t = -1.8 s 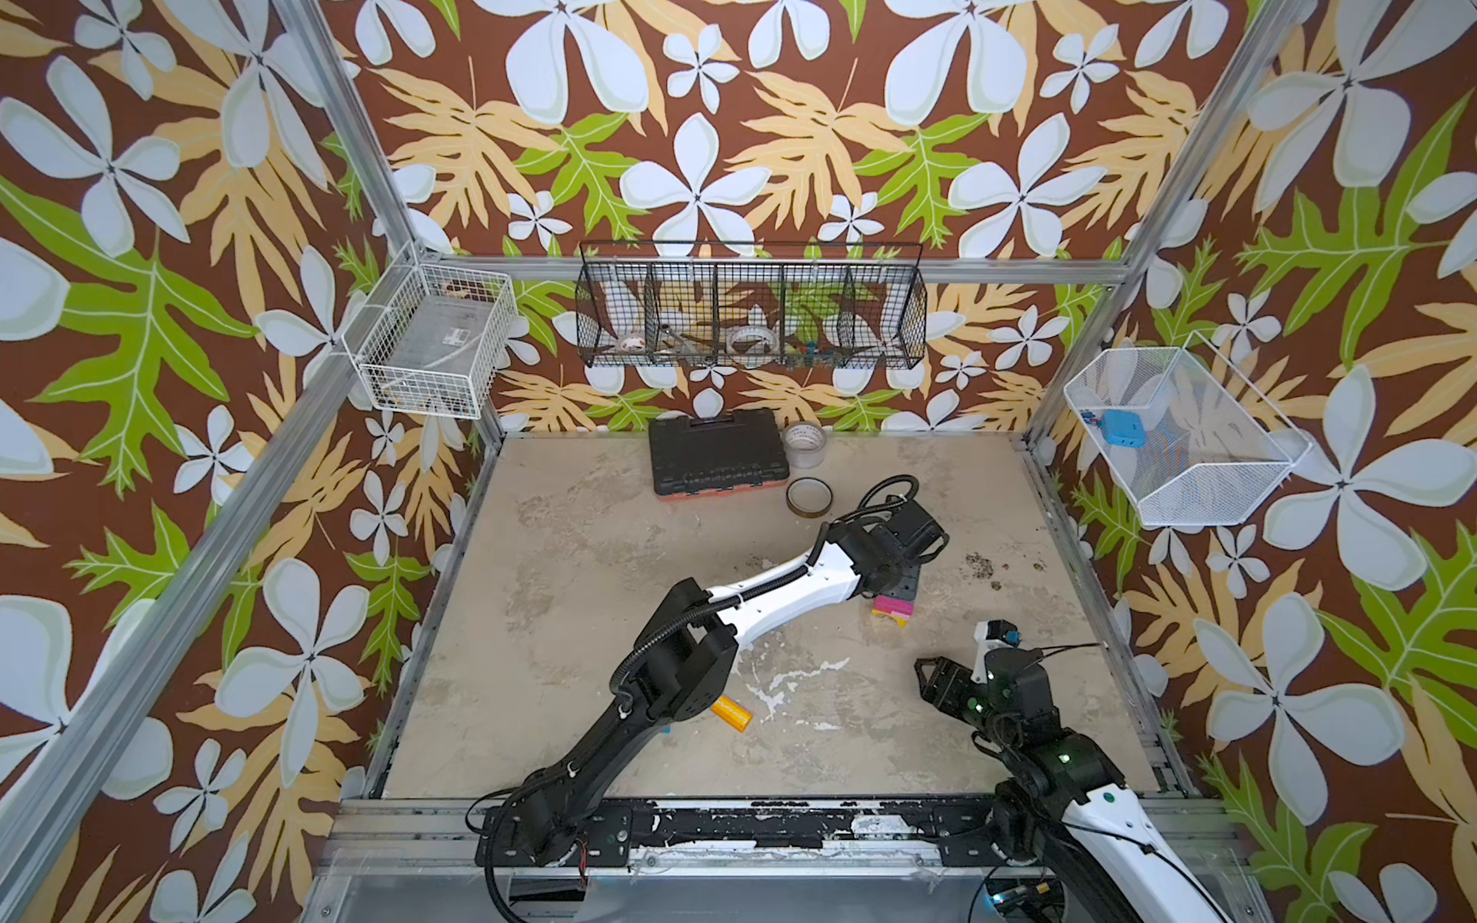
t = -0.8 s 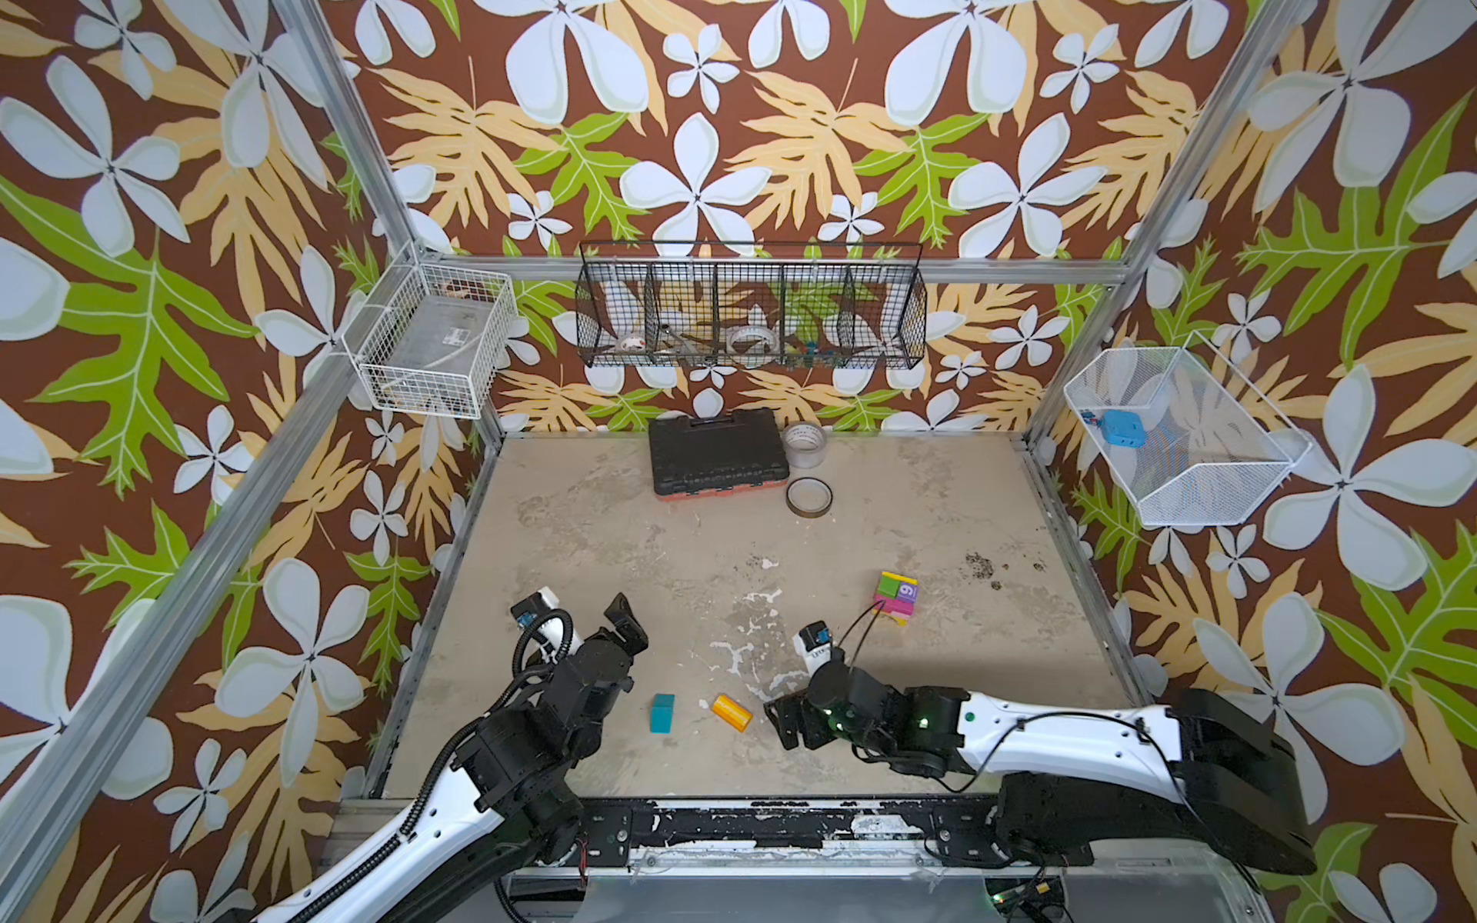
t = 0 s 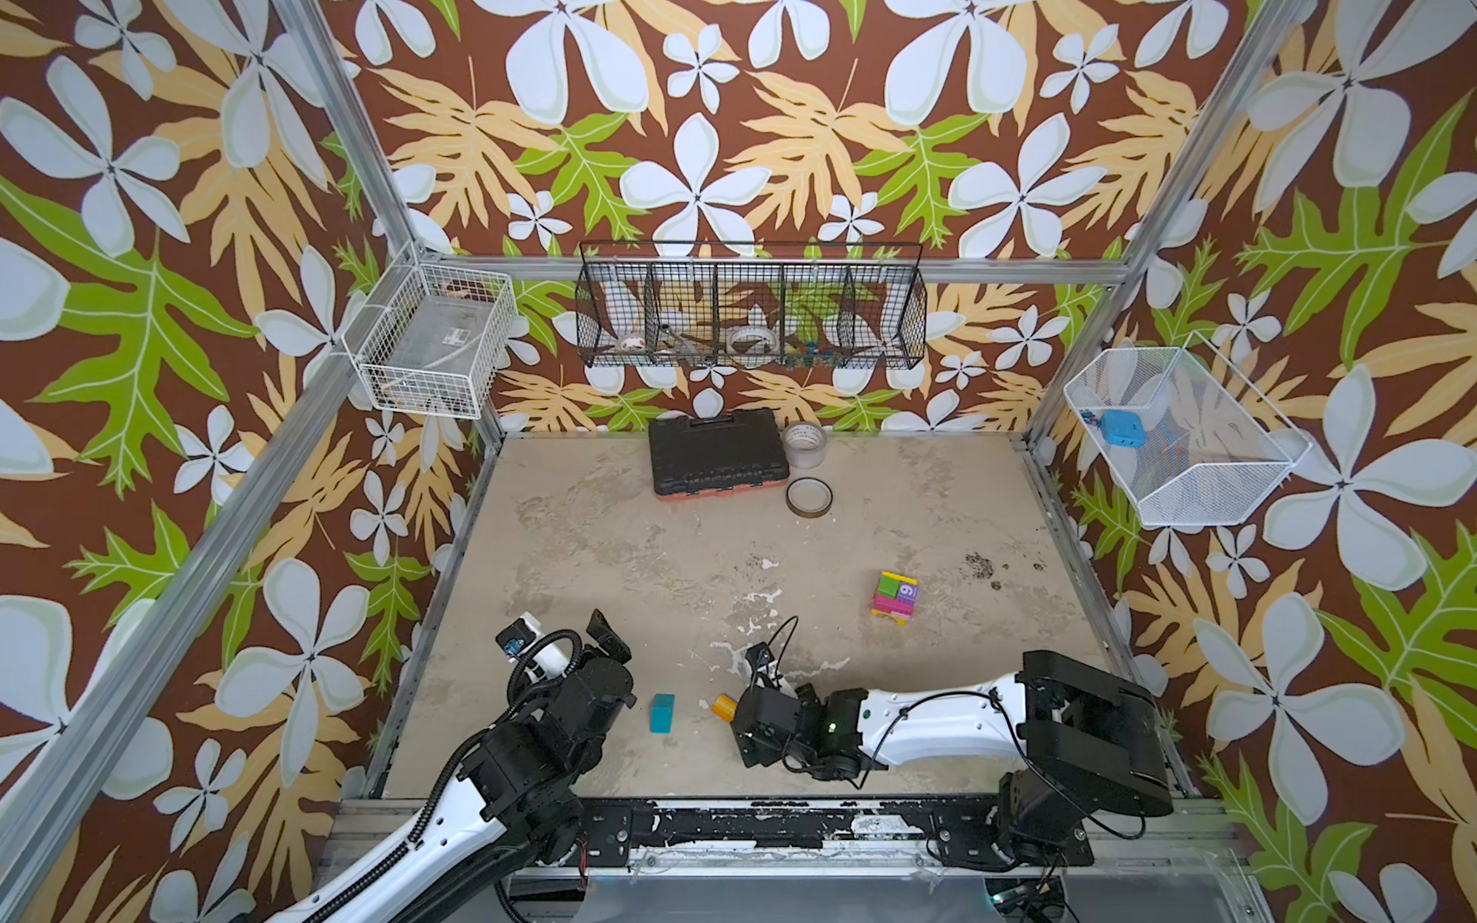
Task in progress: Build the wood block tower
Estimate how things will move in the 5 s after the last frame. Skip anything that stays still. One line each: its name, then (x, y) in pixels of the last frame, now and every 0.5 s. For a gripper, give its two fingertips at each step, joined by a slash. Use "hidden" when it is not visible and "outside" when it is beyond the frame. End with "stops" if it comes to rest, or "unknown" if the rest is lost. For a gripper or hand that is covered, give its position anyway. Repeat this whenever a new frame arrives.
orange cylinder block: (732, 713) (734, 703) (736, 697) hidden hidden hidden (838, 614) (889, 588) hidden hidden hidden
robot's left gripper: (546, 653)/(600, 615) (546, 653)/(602, 615) (547, 653)/(602, 615) (547, 653)/(602, 615) (548, 652)/(603, 615) (549, 651)/(604, 614) (593, 633)/(652, 614) (612, 623)/(661, 610) stops
robot's right gripper: (739, 728)/(787, 704) (755, 704)/(804, 686) (730, 732)/(780, 698) (719, 728)/(762, 694) (719, 714)/(753, 689) (738, 704)/(761, 689) (829, 613)/(860, 610) (905, 575)/(936, 581) (919, 579)/(950, 587) (902, 583)/(931, 591) (890, 581)/(919, 589)

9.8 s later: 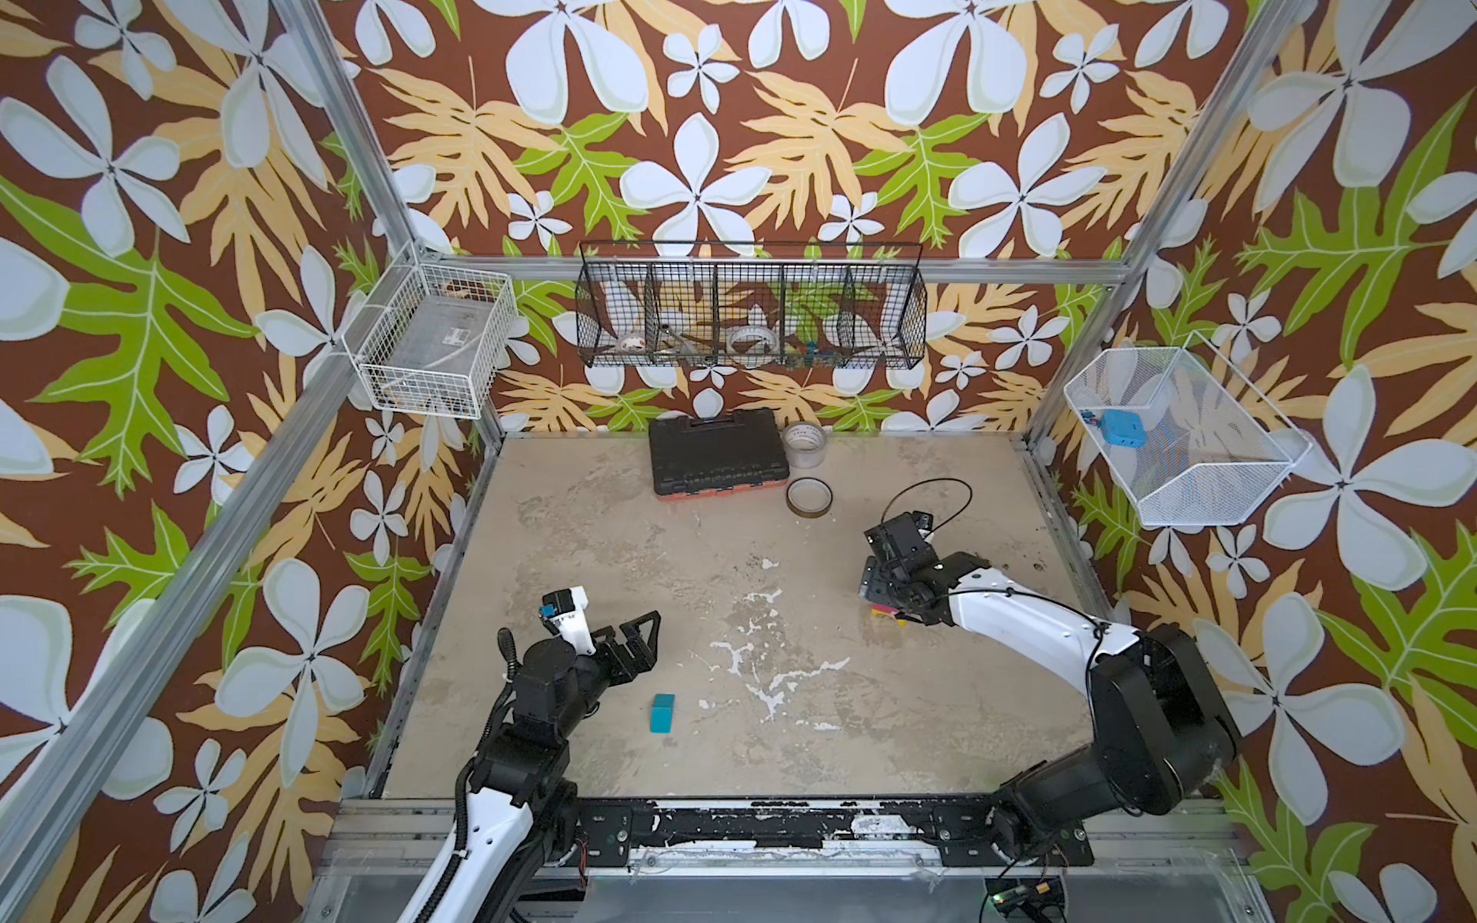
robot's left gripper: (614, 629)/(658, 616) (614, 629)/(658, 616) (614, 630)/(658, 616) (611, 631)/(655, 615) (583, 635)/(630, 607) (557, 644)/(604, 610) stops
robot's right gripper: (873, 579)/(920, 592) (879, 583)/(915, 592) (877, 581)/(916, 589) (865, 557)/(925, 568) (679, 664)/(738, 637) (649, 699)/(704, 674) (660, 711)/(710, 686) (675, 707)/(727, 681) (655, 715)/(695, 691) (660, 710)/(683, 696) (681, 690)/(694, 683)

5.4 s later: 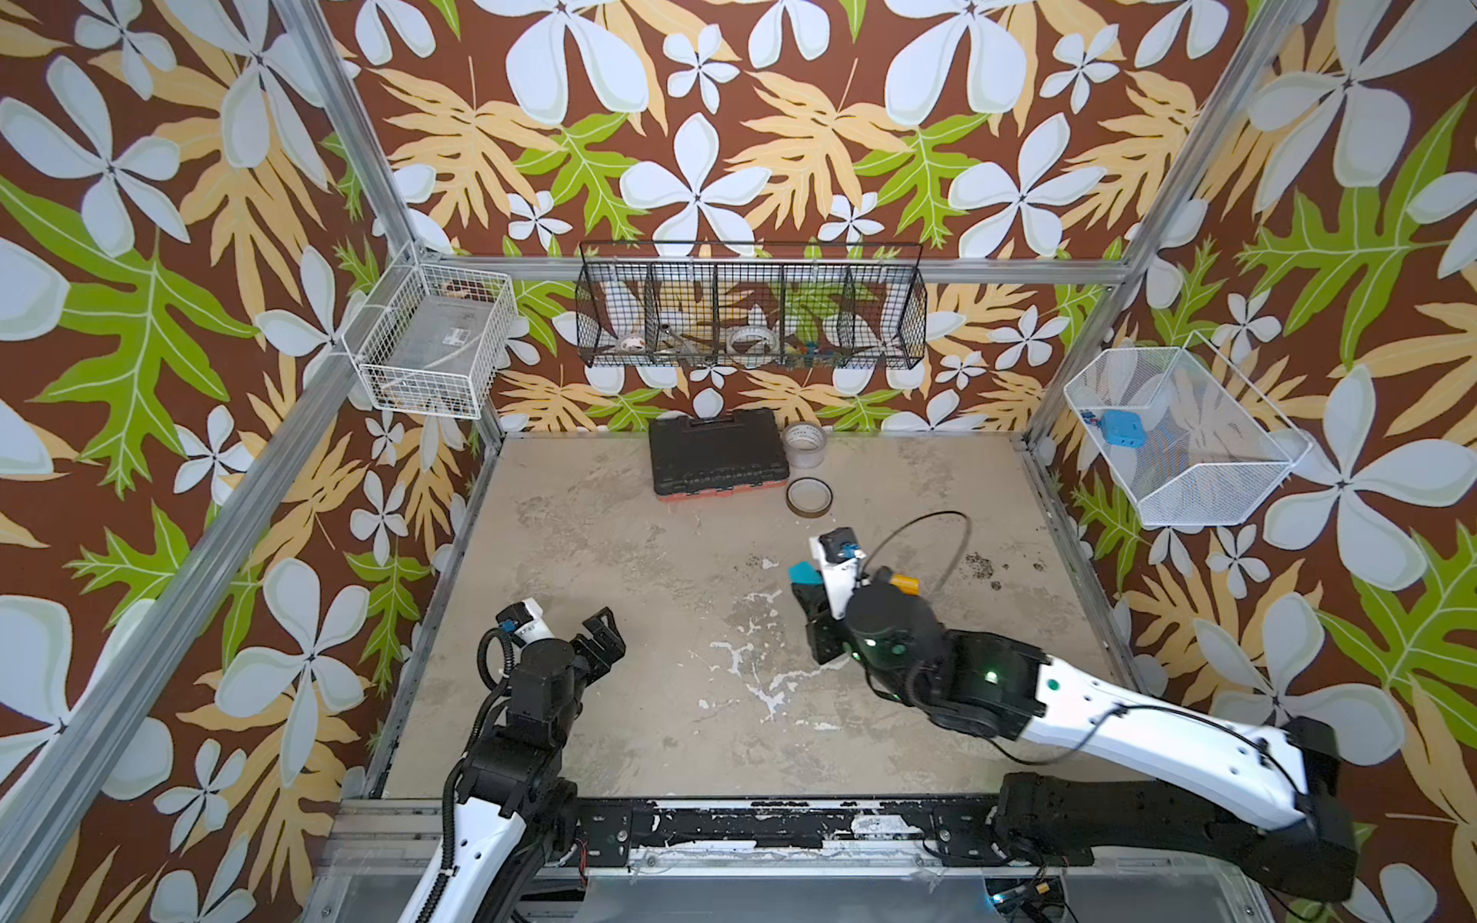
teal triangular block: (805, 577) (831, 556) (847, 570) (882, 577) stops
robot's right gripper: (797, 585)/(812, 578) (831, 565)/(842, 551) (852, 581)/(855, 566) (884, 589)/(886, 575) (896, 581)/(898, 568) stops

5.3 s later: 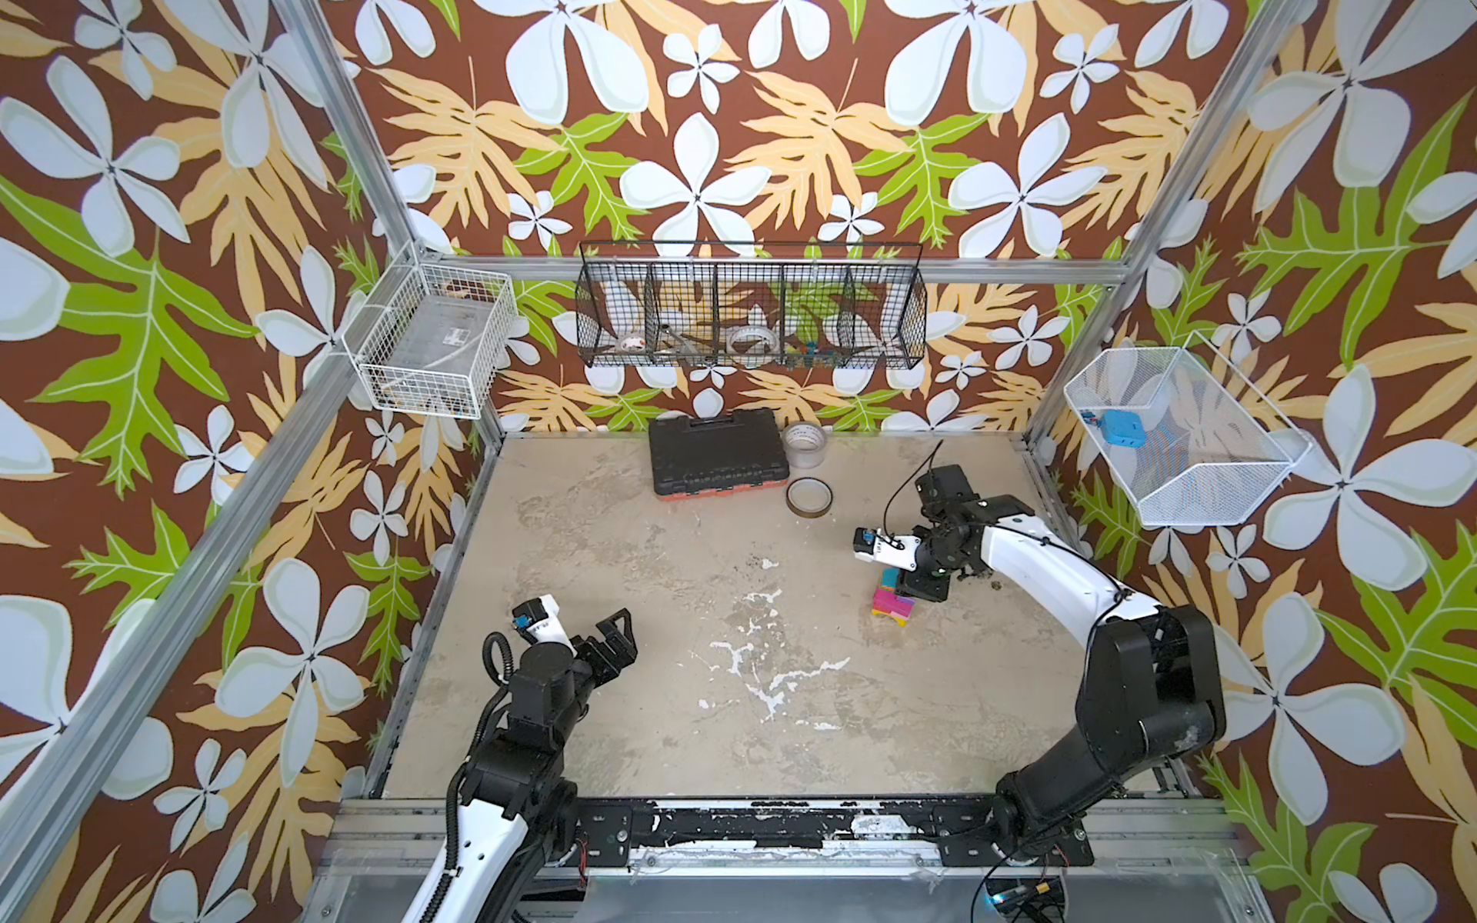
teal triangular block: (893, 577) (899, 554) (893, 540) (893, 540) (893, 540) (893, 540) (894, 540) (897, 540) hidden (916, 531) (918, 531)
robot's right gripper: (897, 594)/(902, 569) (881, 554)/(901, 499) (877, 540)/(911, 482) (932, 482)/(989, 460) (923, 504)/(972, 492) (903, 532)/(947, 514) (892, 542)/(931, 527) (867, 543)/(902, 527) (885, 546)/(916, 532) (932, 549)/(961, 541) (910, 548)/(941, 540)

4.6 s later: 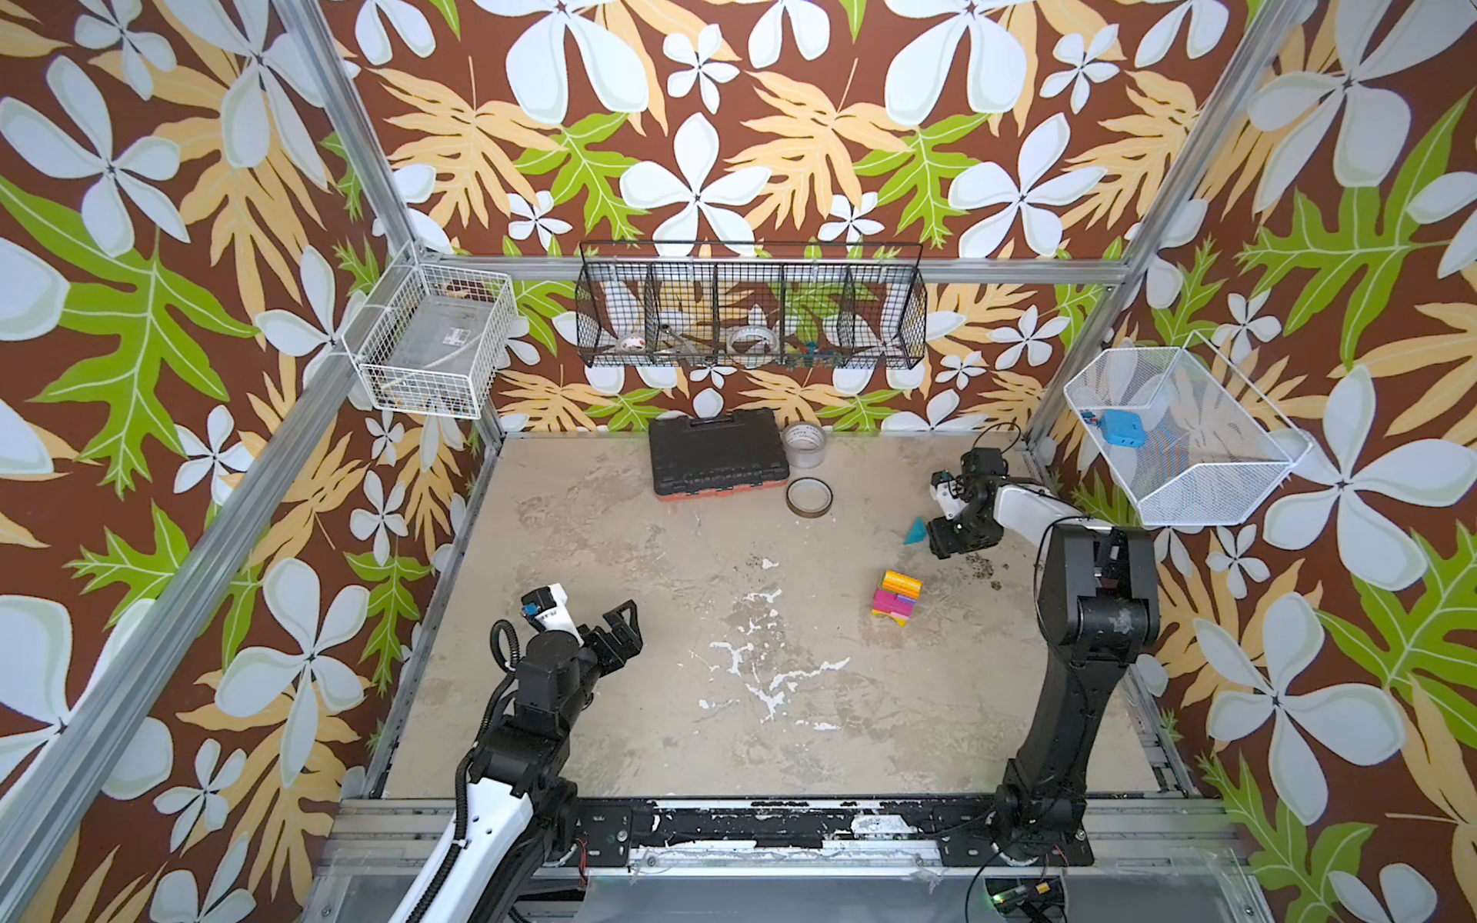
teal triangular block: (916, 531) (919, 531) hidden hidden hidden hidden hidden (1002, 565) stops
robot's right gripper: (931, 549)/(960, 542) (909, 547)/(940, 539) (895, 530)/(927, 525) (913, 533)/(945, 529) (905, 534)/(934, 529) (907, 528)/(924, 525) (962, 545)/(975, 541) (993, 560)/(1009, 553) (982, 558)/(1003, 550) (975, 554)/(1012, 546) (973, 567)/(1009, 564)

